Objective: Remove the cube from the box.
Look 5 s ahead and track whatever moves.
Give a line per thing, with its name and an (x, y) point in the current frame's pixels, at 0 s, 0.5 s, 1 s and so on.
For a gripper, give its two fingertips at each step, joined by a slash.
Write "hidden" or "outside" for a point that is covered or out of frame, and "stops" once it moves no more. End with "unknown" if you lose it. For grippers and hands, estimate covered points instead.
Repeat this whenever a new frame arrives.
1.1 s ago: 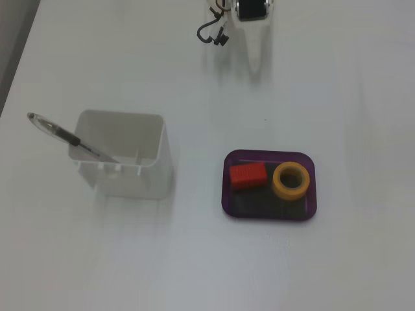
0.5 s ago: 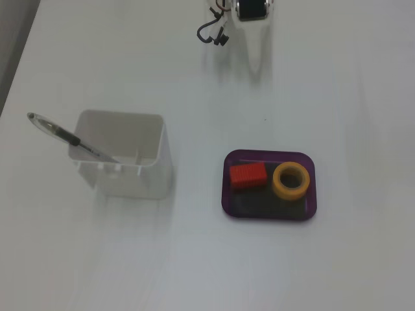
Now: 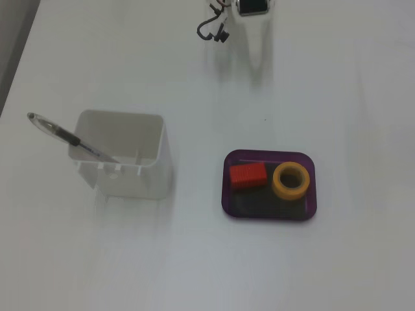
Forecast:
red cube: (248, 176) (248, 176) (248, 176) (248, 175) (248, 172) (248, 159) (247, 134) (246, 106) (245, 99) (244, 105) (244, 111)
gripper: (256, 62)/(256, 63) (256, 51)/(257, 51) (262, 104)/(267, 112) (239, 166)/(242, 179) (240, 171)/(243, 182) (241, 166)/(242, 171) (244, 102)/(244, 106) (241, 94)/(240, 98) (238, 104)/(239, 108) (238, 105)/(238, 111) (239, 85)/(239, 90)

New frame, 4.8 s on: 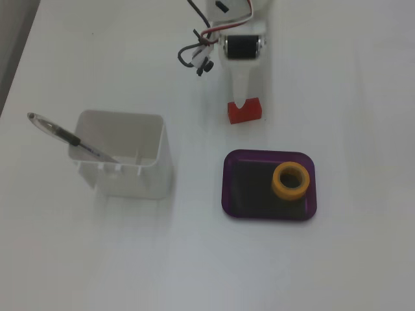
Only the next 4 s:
gripper: (239, 98)/(240, 104) (240, 49)/(239, 50) (239, 63)/(239, 65) (240, 71)/(240, 72) stops

